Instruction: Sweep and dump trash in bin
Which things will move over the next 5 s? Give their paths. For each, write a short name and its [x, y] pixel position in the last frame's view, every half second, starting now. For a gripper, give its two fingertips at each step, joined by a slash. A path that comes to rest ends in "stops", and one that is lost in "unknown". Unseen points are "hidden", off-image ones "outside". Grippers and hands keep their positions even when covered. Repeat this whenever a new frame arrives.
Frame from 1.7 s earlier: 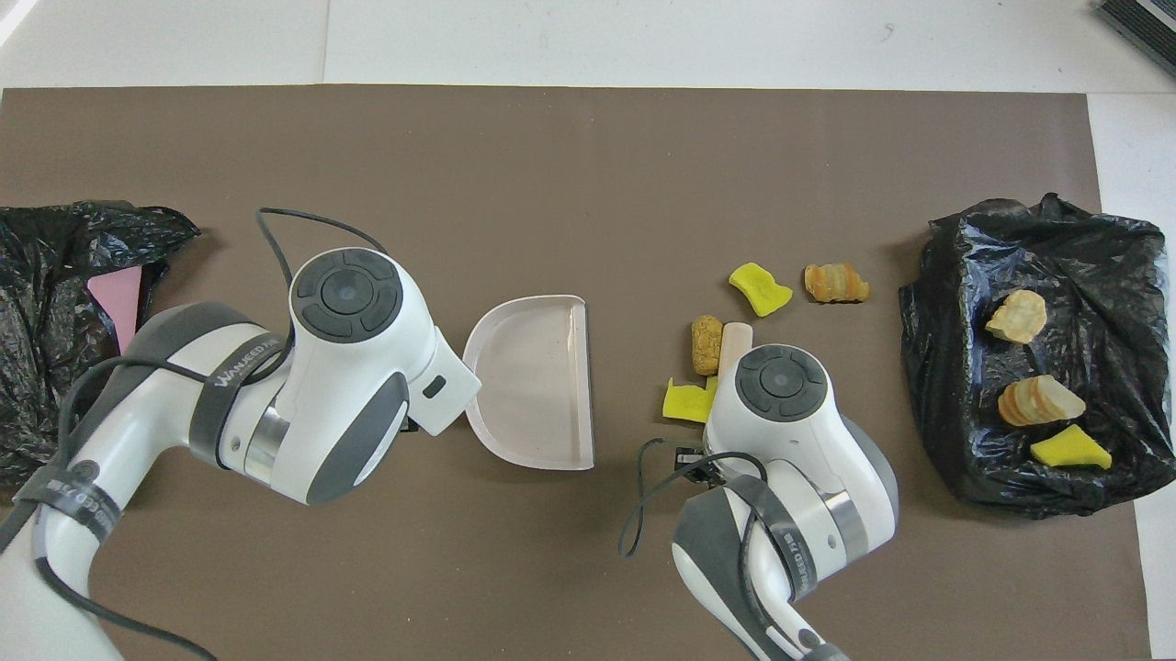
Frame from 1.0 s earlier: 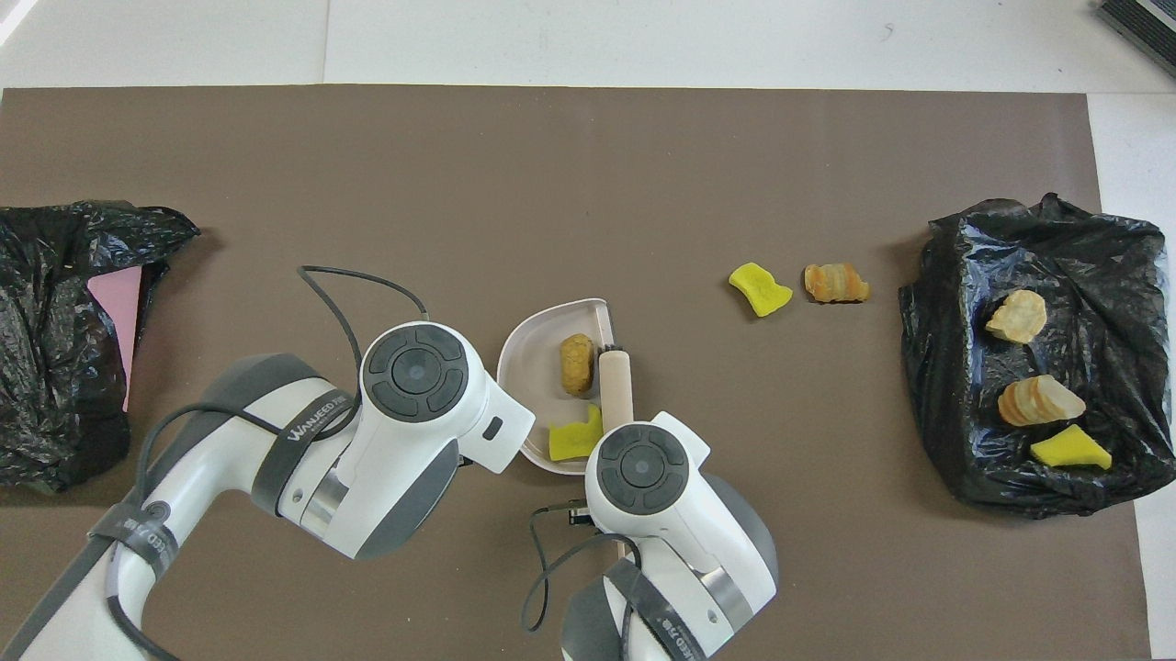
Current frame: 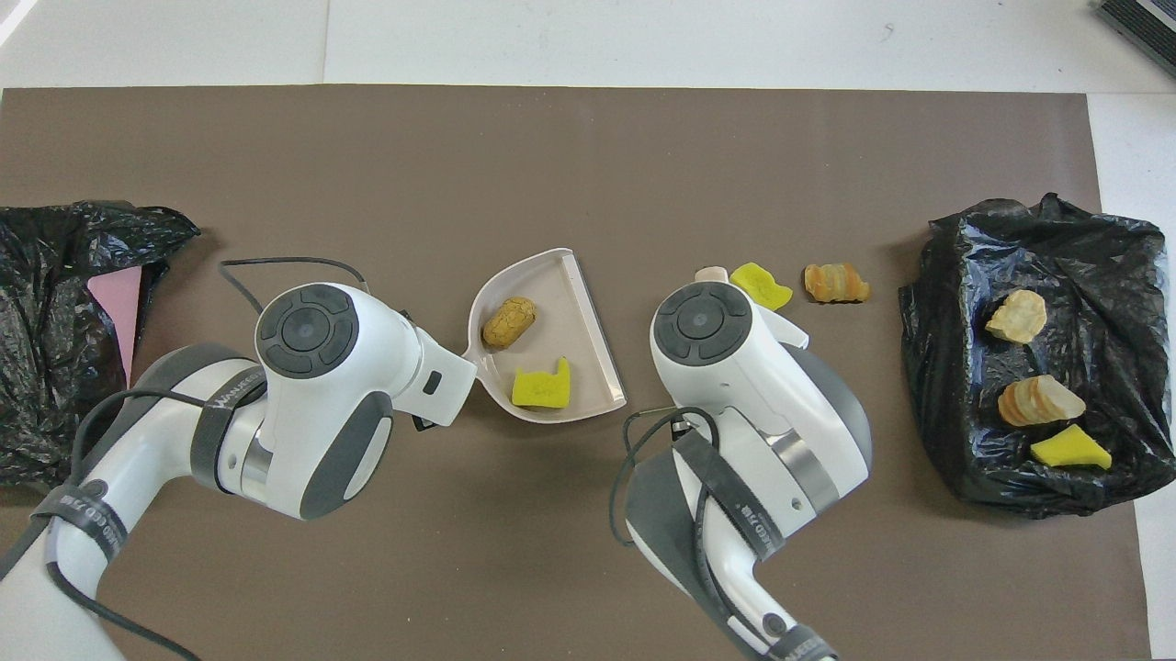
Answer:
beige dustpan: [520, 345] [523, 342] [533, 356] [538, 365] [538, 365] [538, 365] [537, 365] [530, 362] [486, 342] [433, 317] [337, 295]
beige hand brush: [713, 375] [833, 323] [886, 324] [886, 328] [853, 340] [746, 369] [664, 395] [628, 409] [617, 461] [611, 522] [606, 564]
brown nugget: [509, 321] [511, 318] [518, 332] [522, 342] [522, 342] [522, 342] [521, 341] [519, 337] [473, 315] [419, 290] [327, 267]
notched yellow sponge piece: [540, 386] [543, 382] [554, 396] [557, 406] [557, 406] [557, 406] [553, 404] [539, 398] [490, 377] [432, 354] [337, 336]
curved yellow sponge piece: [759, 288] [759, 288] [759, 288] [759, 288] [742, 288] [664, 301] [578, 338] [558, 344] [511, 326] [457, 302] [367, 283]
striped croissant piece: [836, 283] hidden [836, 283] [837, 283] [808, 295] [701, 338] [623, 379] [597, 395] [549, 381] [497, 359] [406, 344]
robot's left gripper: [437, 385]/[430, 364] [439, 383]/[432, 362] [455, 404]/[447, 383] [456, 408]/[448, 386] [456, 408]/[448, 386] [455, 408]/[448, 386] [455, 408]/[447, 387] [453, 406]/[445, 385] [428, 389]/[421, 368] [343, 353]/[337, 331] [226, 324]/[223, 300]
robot's right gripper: [749, 438]/[729, 441] [853, 381]/[832, 382] [919, 364]/[897, 367] [909, 370]/[888, 373] [869, 380]/[850, 386] [770, 408]/[753, 416] [689, 454]/[672, 463] [677, 472]/[659, 482] [672, 496]/[652, 502] [644, 587]/[623, 588] [622, 656]/[601, 657]

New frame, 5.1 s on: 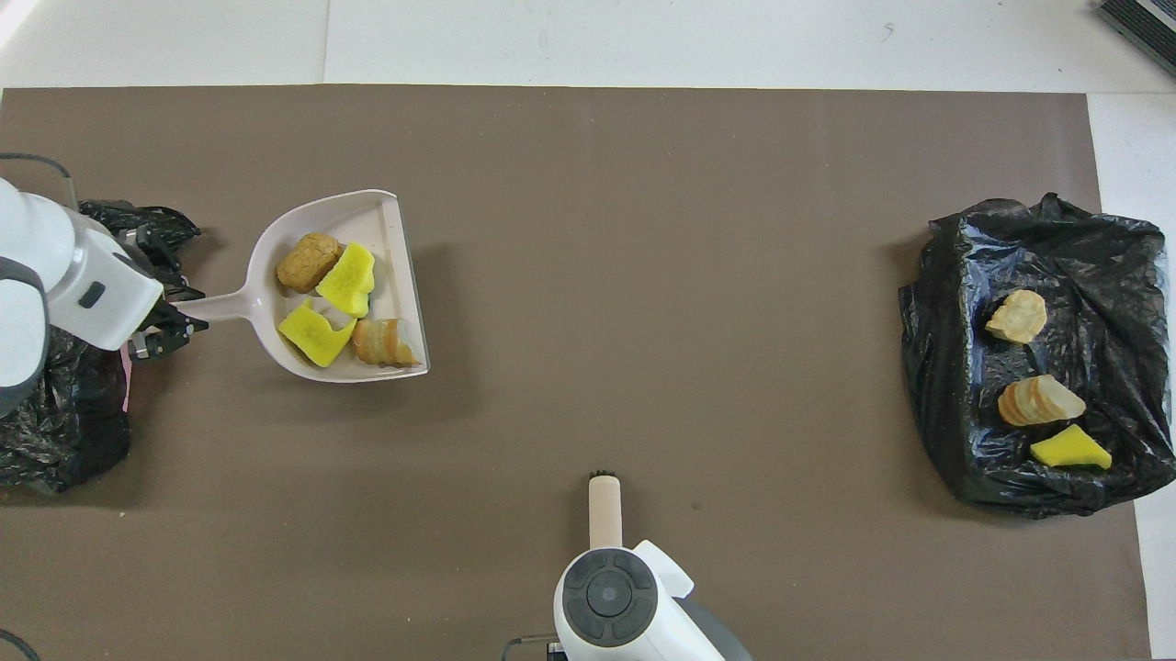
beige dustpan: [316, 290] [163, 312] [57, 328] [14, 340] [7, 342] hidden hidden hidden hidden [81, 276] [238, 265]
brown nugget: [307, 263] [168, 277] [39, 290] hidden hidden [22, 295] [37, 272] [37, 272] [37, 272] hidden hidden
notched yellow sponge piece: [316, 332] [172, 354] [39, 373] hidden hidden hidden hidden hidden [13, 375] [13, 375] hidden
curved yellow sponge piece: [347, 279] [207, 299] [74, 317] hidden hidden [5, 349] [4, 367] [4, 367] hidden hidden hidden
striped croissant piece: [386, 342] [240, 369] [107, 390] hidden hidden [45, 376] [51, 378] [51, 378] [51, 378] [51, 378] hidden
robot's left gripper: [197, 322]/[194, 298] [42, 336]/[41, 310] outside outside outside outside outside outside outside outside [173, 356]/[144, 340]
robot's right gripper: [622, 655]/[602, 656] [620, 650]/[601, 650] [632, 647]/[584, 648] [642, 604]/[584, 600] [772, 531]/[694, 528] [985, 433]/[887, 438] [1099, 377]/[981, 379] [1127, 328]/[1011, 324] [1130, 338]/[1012, 329] stops

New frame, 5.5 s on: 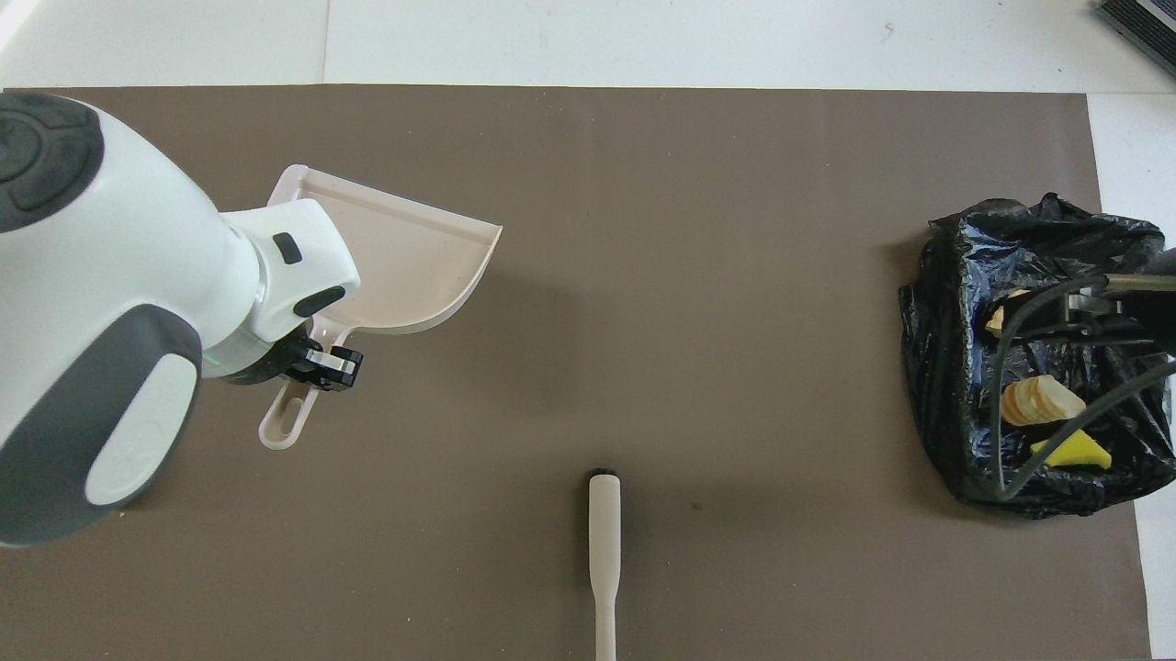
beige dustpan: [379, 274] [457, 281] [526, 290] [595, 304] [609, 308] stops
robot's left gripper: [332, 377]/[301, 369] [464, 382]/[436, 377] [573, 385]/[548, 383] [617, 386]/[595, 385] [617, 366]/[548, 366] [513, 303]/[441, 313] [371, 268]/[295, 272] [267, 265]/[188, 263] [208, 258]/[124, 259] [156, 282]/[62, 276] [127, 317]/[29, 314]
robot's right gripper: [1131, 342]/[1013, 332] [1143, 342]/[1026, 330] [1155, 342]/[1037, 329] stops

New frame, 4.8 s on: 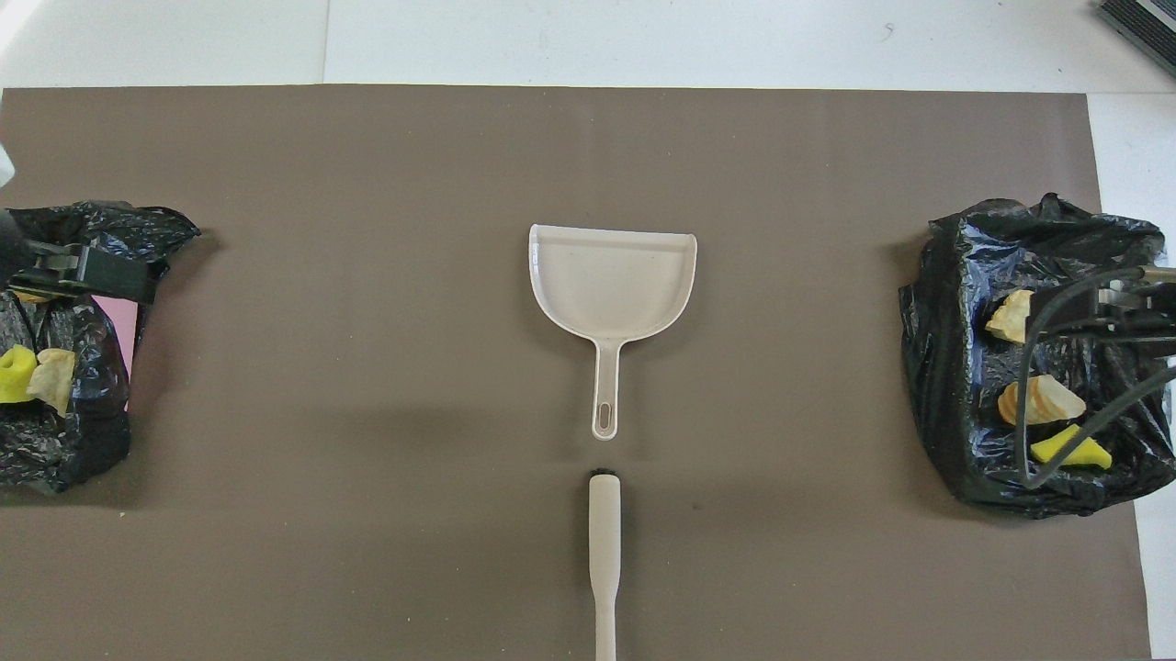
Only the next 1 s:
robot's left gripper: [131, 304]/[33, 300] [107, 329]/[4, 324] [103, 331]/[1, 326]

